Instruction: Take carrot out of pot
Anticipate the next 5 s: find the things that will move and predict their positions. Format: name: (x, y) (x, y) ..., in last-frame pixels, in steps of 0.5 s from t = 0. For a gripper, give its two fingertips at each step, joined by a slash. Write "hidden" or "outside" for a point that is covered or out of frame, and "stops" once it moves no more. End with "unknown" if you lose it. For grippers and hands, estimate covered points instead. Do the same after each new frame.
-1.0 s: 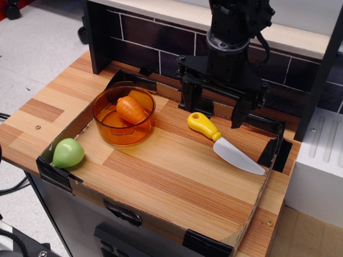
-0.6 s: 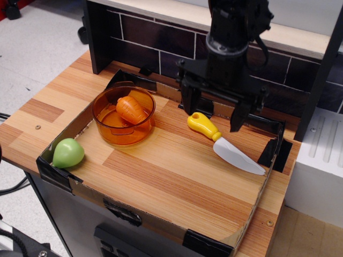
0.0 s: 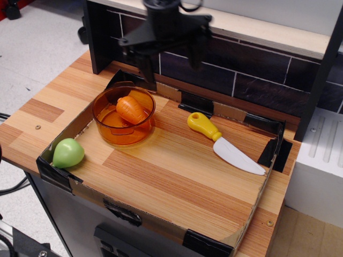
orange toy carrot: (132, 111) (132, 111) (132, 111) (134, 109) (132, 110) (128, 111) (129, 100) (134, 75) (178, 121) (183, 144) (183, 152)
black robot gripper: (151, 82)/(196, 70) (116, 87)/(155, 72) (112, 109)/(147, 92) (114, 121)/(147, 105) (113, 124)/(145, 108) (116, 124)/(140, 112) (120, 114)/(141, 103) (126, 90)/(147, 79) (167, 135)/(194, 125) (171, 156)/(199, 147) (166, 162)/(206, 149)

